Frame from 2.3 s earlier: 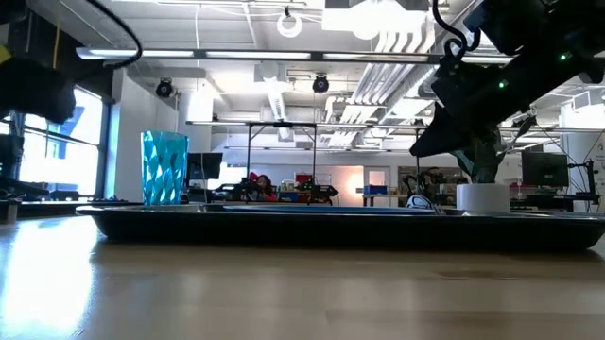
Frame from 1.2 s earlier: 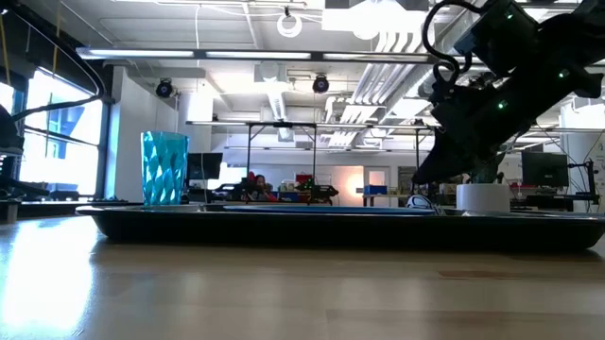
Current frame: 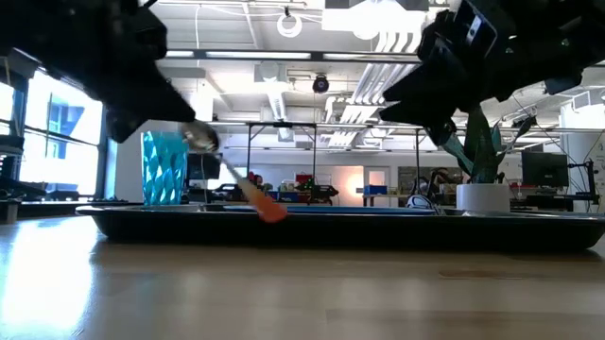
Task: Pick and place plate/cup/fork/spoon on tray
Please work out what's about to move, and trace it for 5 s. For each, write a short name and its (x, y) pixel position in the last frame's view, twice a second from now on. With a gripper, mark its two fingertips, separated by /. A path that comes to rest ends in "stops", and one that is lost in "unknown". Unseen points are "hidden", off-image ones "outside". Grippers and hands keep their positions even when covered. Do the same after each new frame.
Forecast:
metal spoon with orange handle: (234, 174) (276, 172) (285, 176) (332, 152) (400, 152) (451, 178) (455, 198) (450, 211) (448, 217) hidden hidden
black tray: (346, 229) (346, 229) (346, 229) (346, 229) (346, 229) (346, 229) (342, 229) (332, 229) stops
blue plate: (330, 212) (330, 212) (330, 212) (330, 212) (330, 212) (330, 212) (327, 212) (319, 212) stops
robot's left gripper: (196, 119)/(196, 119) (251, 127)/(251, 127) (251, 134)/(251, 134) (254, 112)/(254, 112) (281, 131)/(281, 131) (316, 178)/(316, 178) (306, 193)/(306, 193) (307, 193)/(307, 193) (304, 195)/(304, 195) (283, 219)/(283, 219) (298, 204)/(298, 204)
robot's right gripper: (385, 100)/(382, 117) (300, 147)/(306, 162) (266, 181)/(273, 188) (277, 163)/(278, 163) (390, 136)/(390, 136) (430, 192)/(430, 192) (425, 195)/(425, 195) (426, 222)/(426, 222) (416, 211)/(428, 218) (398, 158)/(411, 171) (393, 127)/(404, 139)

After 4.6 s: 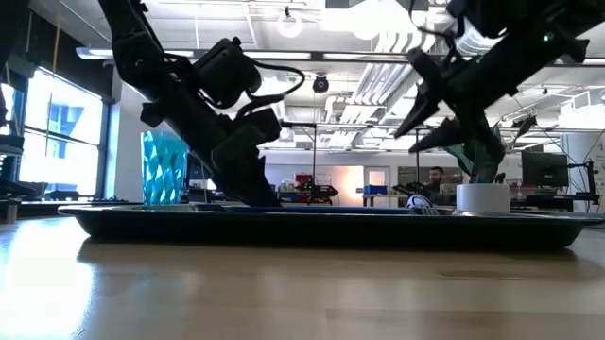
robot's left gripper: (284, 219)/(284, 219) (296, 189)/(296, 189) (238, 103)/(239, 102) (217, 114)/(224, 113) (214, 139)/(221, 139) (207, 135)/(214, 136) (201, 139)/(209, 140) (193, 143)/(201, 145) (197, 113)/(204, 112) (176, 117)/(183, 119) (171, 115)/(178, 118)
robot's right gripper: (396, 139)/(408, 152) (387, 119)/(397, 131) (374, 102)/(382, 114) (373, 109)/(380, 118) (377, 121)/(384, 128) (378, 124)/(386, 130) (384, 123)/(394, 128) (377, 125)/(386, 131) (375, 123)/(384, 130) (374, 122)/(383, 130) (377, 129)/(386, 136)

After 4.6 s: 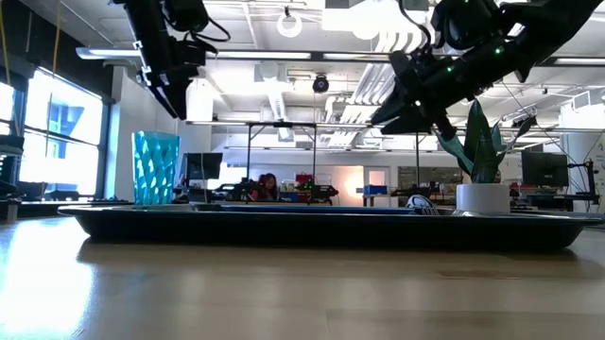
turquoise faceted cup: (155, 169) (155, 169) (155, 169) (155, 169) (155, 169) (151, 169) (162, 158) (206, 133) (221, 154) (223, 162) (223, 161)
robot's left gripper: (175, 117)/(182, 119) (172, 115)/(179, 118) (158, 103)/(166, 107) (145, 115)/(152, 118) (152, 131)/(160, 134) (151, 145)/(158, 148) (155, 150)/(156, 150) (202, 104)/(202, 104) (224, 129)/(224, 129) (226, 138)/(225, 137) (232, 93)/(232, 91)
robot's right gripper: (372, 121)/(381, 130) (379, 131)/(388, 138) (378, 131)/(388, 139) (393, 149)/(401, 158) (396, 146)/(403, 157) (398, 143)/(405, 155) (398, 145)/(405, 157) (398, 146)/(405, 157) (392, 145)/(399, 154) (380, 123)/(386, 135) (364, 63)/(368, 76)

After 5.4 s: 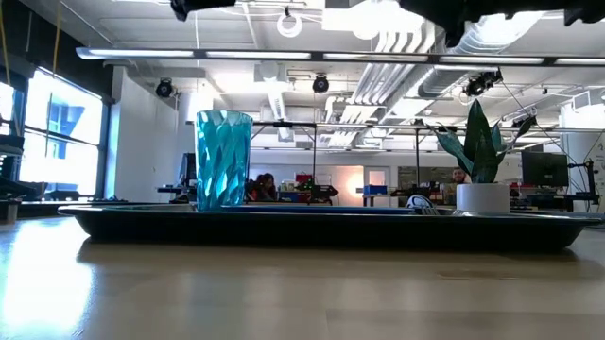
robot's left gripper: (238, 5)/outside (209, 9)/(209, 7) (202, 50)/(202, 50) (183, 33)/(183, 33) (175, 46)/(175, 46) (173, 60)/(174, 60) (163, 65)/(163, 65) (163, 64)/(163, 64) (156, 37)/(156, 37) (152, 69)/(152, 69) (156, 58)/(156, 58)
robot's right gripper: outside/(399, 5) (432, 8)/(432, 8) (438, 35)/(438, 35) (457, 39)/(457, 39) (458, 40)/(458, 40) (457, 50)/(457, 50) (473, 49)/(473, 50) (484, 65)/(484, 65) (490, 69)/(490, 69) (506, 62)/(506, 62) (512, 61)/(511, 61)

